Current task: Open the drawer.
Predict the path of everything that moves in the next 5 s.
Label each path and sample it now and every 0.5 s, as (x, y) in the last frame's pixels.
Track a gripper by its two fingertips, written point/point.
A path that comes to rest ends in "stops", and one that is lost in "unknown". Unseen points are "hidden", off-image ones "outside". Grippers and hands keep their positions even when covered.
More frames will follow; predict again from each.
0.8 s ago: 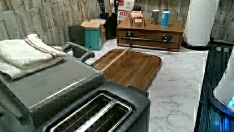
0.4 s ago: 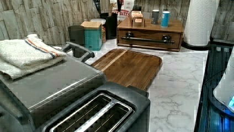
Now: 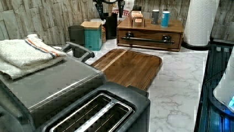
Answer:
black robot gripper: (102, 20)/(121, 17) (120, 26)/(132, 22) (127, 26)/(134, 21) (133, 27)/(138, 22) (138, 29)/(142, 24) (142, 32)/(145, 27) (143, 41)/(146, 34) (143, 45)/(146, 37) (145, 46)/(148, 38) (146, 49)/(148, 41) (146, 50)/(148, 42)

